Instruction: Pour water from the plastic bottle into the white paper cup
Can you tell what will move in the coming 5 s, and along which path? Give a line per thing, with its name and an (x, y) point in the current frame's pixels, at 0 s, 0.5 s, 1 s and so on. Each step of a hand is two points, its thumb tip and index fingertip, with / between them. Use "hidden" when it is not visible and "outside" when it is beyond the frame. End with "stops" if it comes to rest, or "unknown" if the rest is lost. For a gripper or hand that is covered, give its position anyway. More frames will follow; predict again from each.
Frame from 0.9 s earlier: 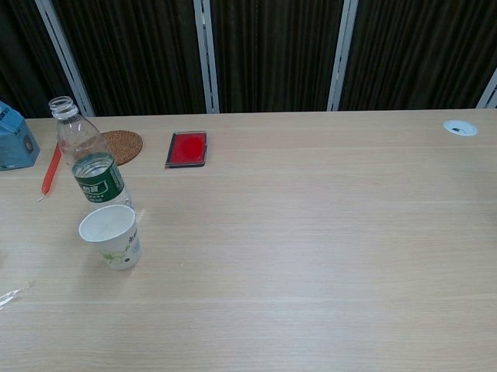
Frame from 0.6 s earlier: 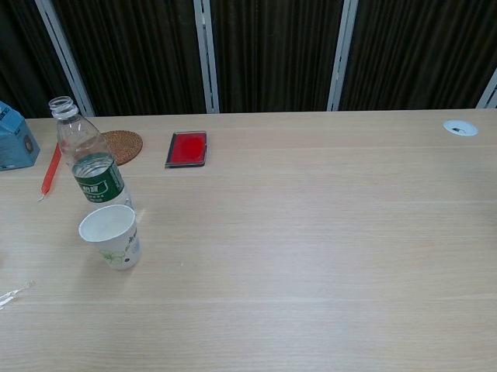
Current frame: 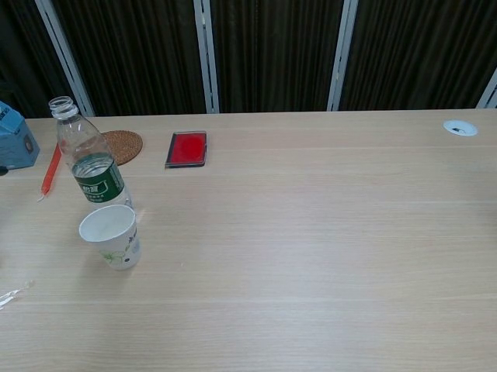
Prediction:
clear plastic water bottle with green label: (92, 162) (92, 162) (93, 162) (103, 161) (104, 151) (86, 126) (54, 152) (40, 170) (42, 175) stops
left five-fingered robot hand: (8, 170)/(14, 88) (58, 186)/(60, 120) (105, 192)/(114, 134) (127, 189)/(132, 134) (129, 171)/(132, 141) (114, 145)/(118, 129) (77, 176)/(88, 151) (57, 198)/(72, 168) (53, 203)/(76, 163) (52, 204)/(80, 163) (48, 201)/(80, 161)

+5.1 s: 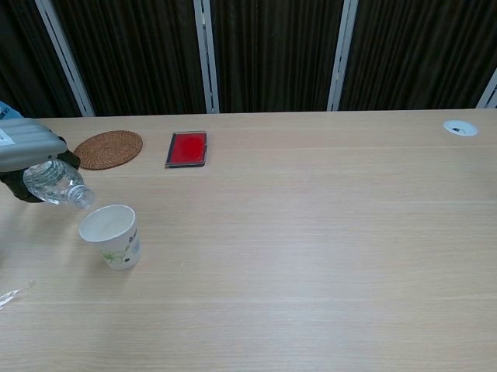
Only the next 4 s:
clear plastic water bottle with green label: (45, 174) (47, 174) (48, 169) (67, 153) (103, 129) (124, 134) (135, 149) (137, 156) (134, 158)
left five-fingered robot hand: (47, 200)/(80, 160) (45, 198)/(82, 159) (56, 194)/(83, 153) (86, 176)/(100, 142) (128, 147)/(133, 129) (150, 148)/(151, 136) (159, 161)/(160, 149) (162, 174)/(163, 142) (148, 171)/(150, 121)

